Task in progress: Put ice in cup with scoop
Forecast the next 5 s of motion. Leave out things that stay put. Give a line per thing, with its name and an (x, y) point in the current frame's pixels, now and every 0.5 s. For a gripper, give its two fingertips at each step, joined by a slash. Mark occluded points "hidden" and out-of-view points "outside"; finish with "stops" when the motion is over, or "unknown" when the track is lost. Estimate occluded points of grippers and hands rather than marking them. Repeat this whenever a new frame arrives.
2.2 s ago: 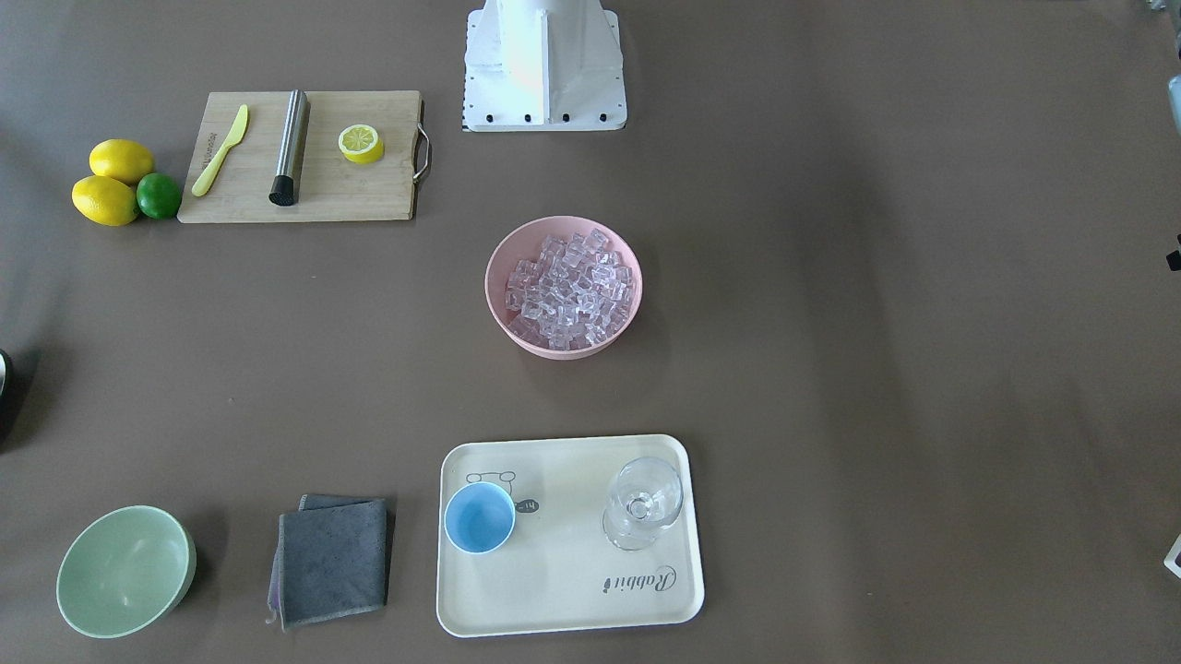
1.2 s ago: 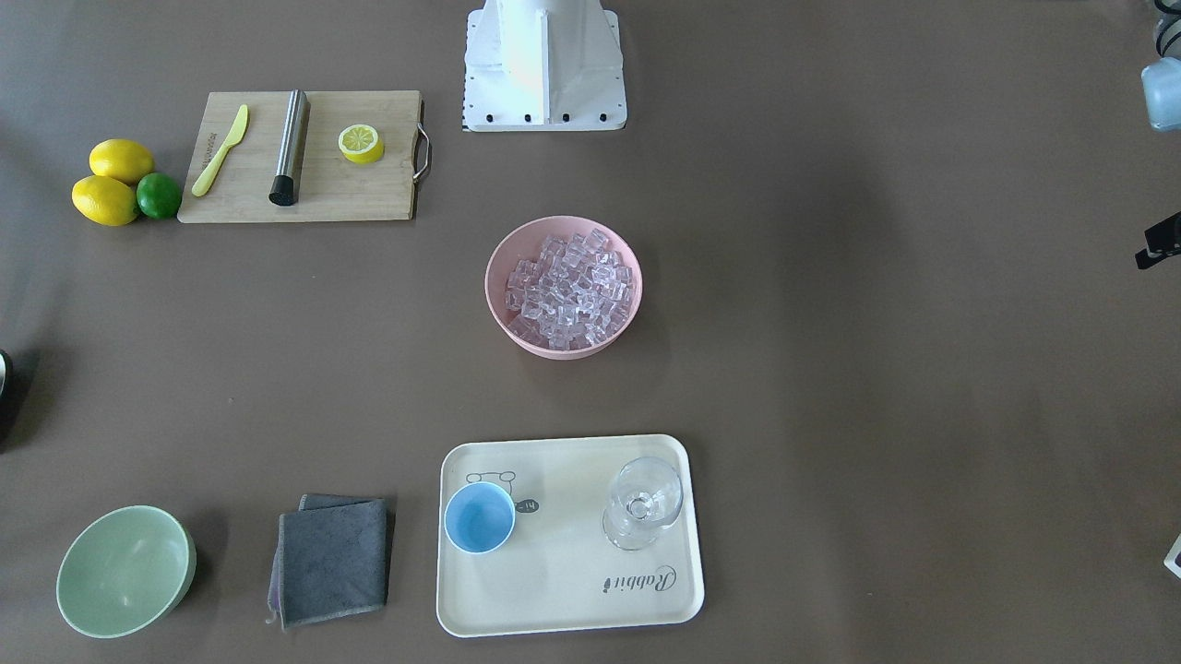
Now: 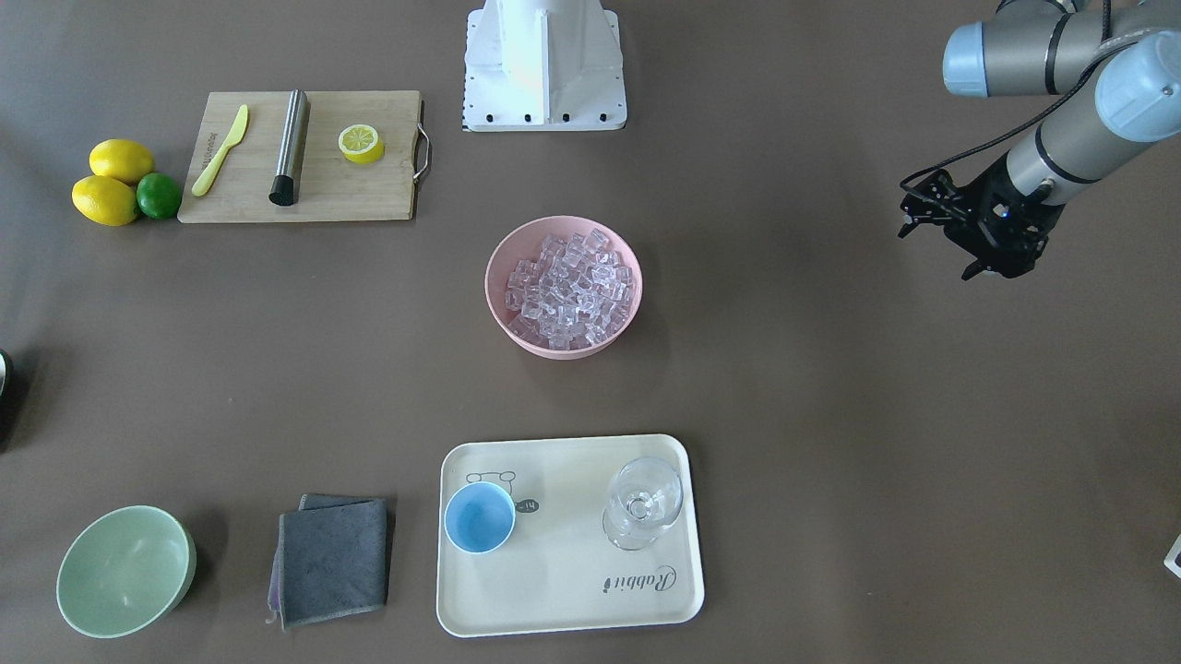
metal scoop: (0, 373) (0, 373) (0, 373) (0, 373) (0, 373) (0, 373) (2, 364) (8, 340) (15, 317) (51, 306) (135, 313)
right gripper: (961, 275)/(967, 280) (920, 286)/(926, 291) (879, 297)/(886, 301) (834, 303)/(841, 307) (779, 299)/(785, 304) (724, 296)/(730, 301) (688, 295)/(694, 300) (688, 298)/(694, 304) (688, 302)/(694, 308) (679, 306)/(685, 312) (657, 310)/(662, 316)

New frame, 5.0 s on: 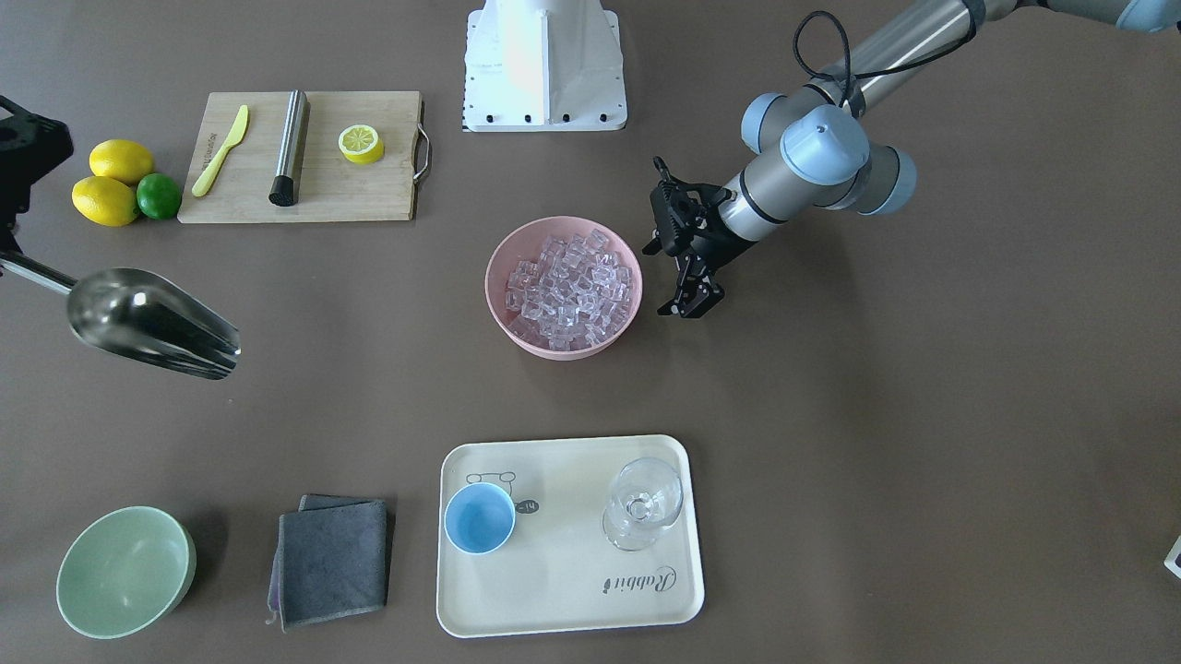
metal scoop: (129, 315) (243, 279) (349, 248) (401, 254) (452, 260) (462, 257) (472, 259) (483, 262) (494, 265) (504, 269) (514, 272)
left gripper: (4, 267)/(13, 253) (126, 242)/(134, 226) (242, 220)/(250, 204) (307, 227)/(316, 212) (373, 234)/(382, 219) (392, 233)/(401, 218) (406, 235)/(415, 221) (418, 240)/(427, 225) (429, 245)/(438, 230) (439, 251)/(447, 237) (448, 257)/(456, 244)

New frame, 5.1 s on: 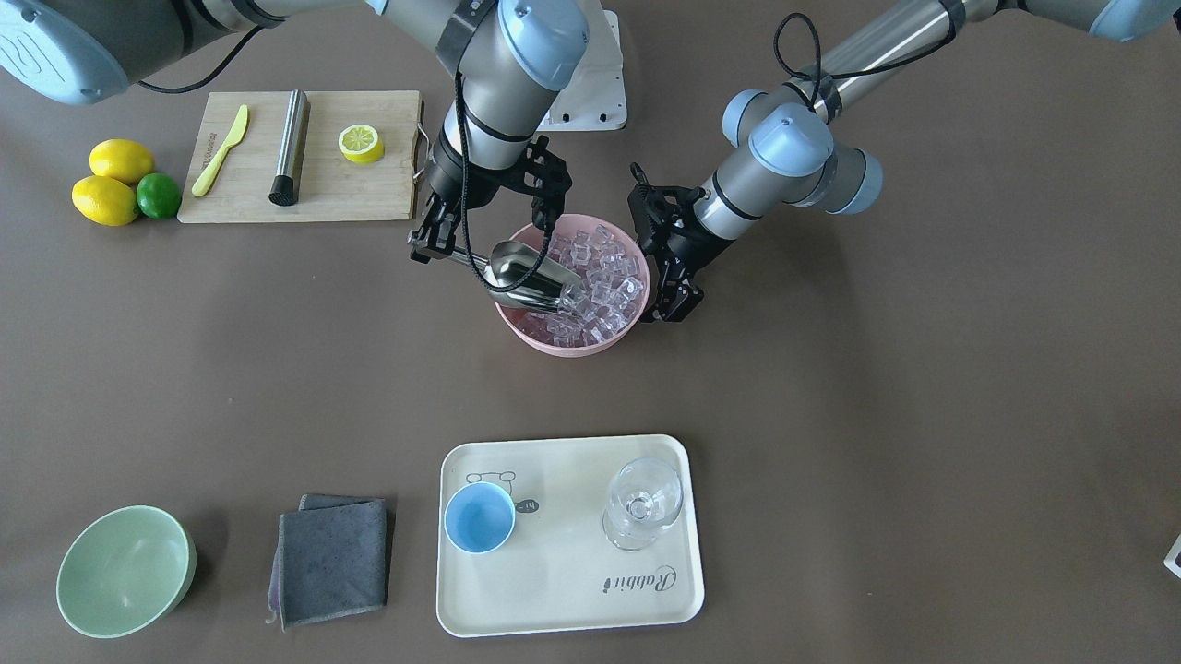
metal scoop: (517, 273) (515, 285) (520, 284) (526, 281) (529, 267) (523, 256) (513, 250) (401, 323) (341, 395) (364, 447) (377, 472)
clear ice cubes: (574, 295) (574, 297) (575, 293) (576, 289) (574, 271) (555, 259) (530, 255) (409, 330) (342, 402) (359, 452) (371, 476)
left gripper: (450, 258)/(458, 245) (440, 282)/(444, 268) (442, 282)/(444, 268) (444, 281)/(446, 266) (441, 271)/(442, 256) (431, 263)/(431, 249) (419, 257)/(419, 243) (318, 299)/(326, 285) (266, 351)/(280, 338) (291, 402)/(305, 389) (308, 426)/(323, 413)
right gripper: (640, 317)/(646, 323) (640, 314)/(646, 319) (640, 314)/(646, 319) (640, 314)/(646, 319) (640, 311)/(646, 316) (640, 309)/(646, 315) (640, 308)/(646, 314) (647, 308)/(653, 314) (677, 295)/(683, 301) (732, 268)/(738, 273) (828, 259)/(833, 264)

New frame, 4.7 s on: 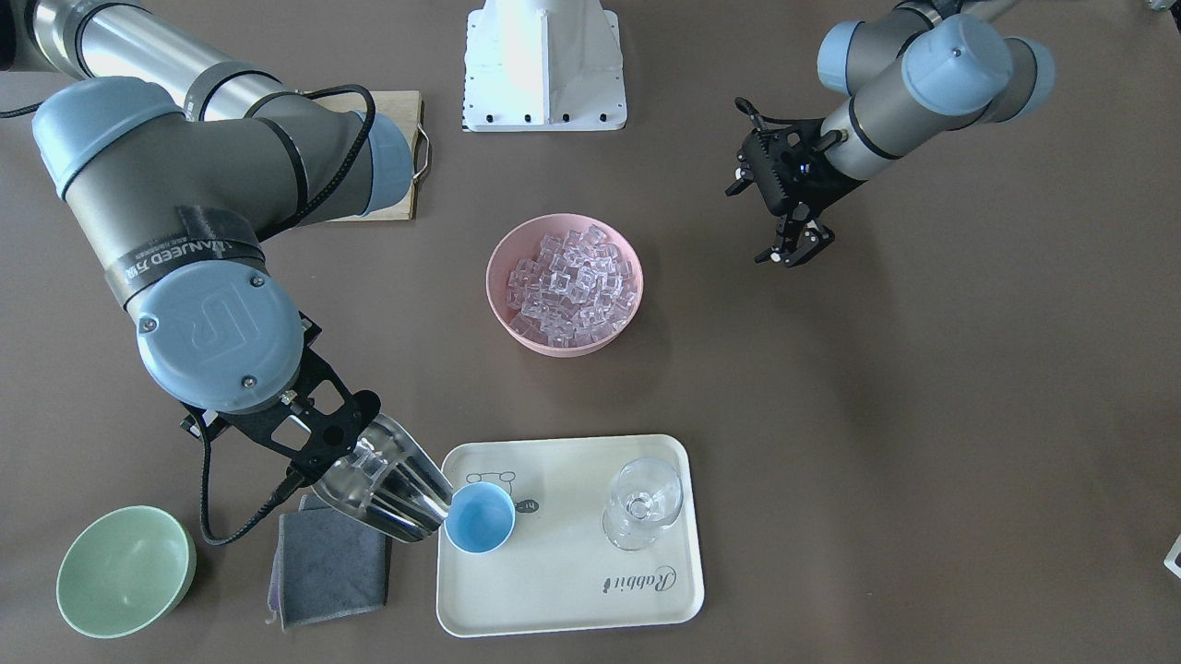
metal scoop: (373, 469) (380, 474) (386, 471) (392, 464) (393, 460) (393, 457) (393, 454) hidden hidden hidden hidden
clear ice cubes: (365, 472) (375, 479) (390, 481) (409, 481) (435, 492) (462, 506) (487, 518) stops
left gripper: (301, 422)/(316, 409) (313, 428)/(328, 415) (323, 425)/(338, 412) (332, 418)/(347, 405) (336, 413)/(350, 400) (338, 408)/(352, 395) (340, 404)/(354, 391) outside outside outside outside
right gripper: (755, 256)/(760, 262) (878, 260)/(884, 266) outside outside outside outside outside outside outside outside outside

